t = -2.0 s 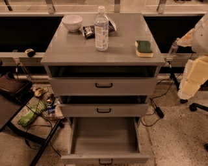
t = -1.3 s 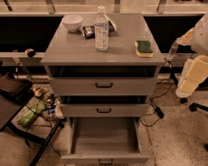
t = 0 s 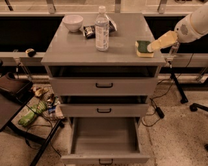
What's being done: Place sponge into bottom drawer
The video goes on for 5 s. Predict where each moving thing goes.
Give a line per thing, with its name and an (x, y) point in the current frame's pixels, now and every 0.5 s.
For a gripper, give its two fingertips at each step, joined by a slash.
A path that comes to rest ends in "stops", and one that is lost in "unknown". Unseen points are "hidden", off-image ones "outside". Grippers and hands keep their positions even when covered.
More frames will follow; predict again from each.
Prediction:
green and yellow sponge: (144, 49) (144, 49) (144, 49) (144, 49) (145, 49) (145, 48) (146, 48) (157, 47) (180, 49) (191, 73) (191, 86)
robot gripper with yellow fingers: (149, 49)/(176, 42) (141, 46)/(170, 40) (133, 44)/(164, 39) (131, 47)/(160, 43) (134, 50)/(153, 46) (135, 50)/(152, 46) (136, 50)/(151, 46) (147, 48)/(160, 43) (171, 53)/(181, 44) (182, 76)/(190, 68) (183, 88)/(191, 80)

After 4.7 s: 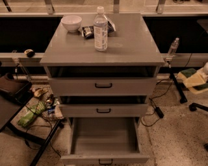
green and yellow sponge: (194, 81) (190, 88) (185, 95) (170, 109) (151, 125) (134, 139) (129, 142) (124, 140) (117, 133) (111, 128) (107, 131)
robot gripper with yellow fingers: (186, 84)/(193, 76) (181, 90)/(189, 82) (177, 97)/(185, 88) (163, 111)/(171, 102) (145, 128)/(152, 118) (128, 141)/(134, 132) (123, 144)/(129, 136) (119, 143)/(125, 134) (112, 136)/(118, 128) (106, 131)/(112, 124) (103, 134)/(109, 127)

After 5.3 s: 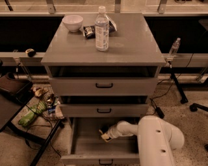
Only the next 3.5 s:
green and yellow sponge: (106, 134) (105, 137) (104, 139) stops
robot gripper with yellow fingers: (102, 137)/(107, 130) (101, 140)/(106, 133) (100, 142)/(106, 134) (99, 145)/(107, 132) (99, 149)/(110, 130) (107, 154)/(117, 132) (117, 155)/(127, 131) (124, 163)/(134, 135)

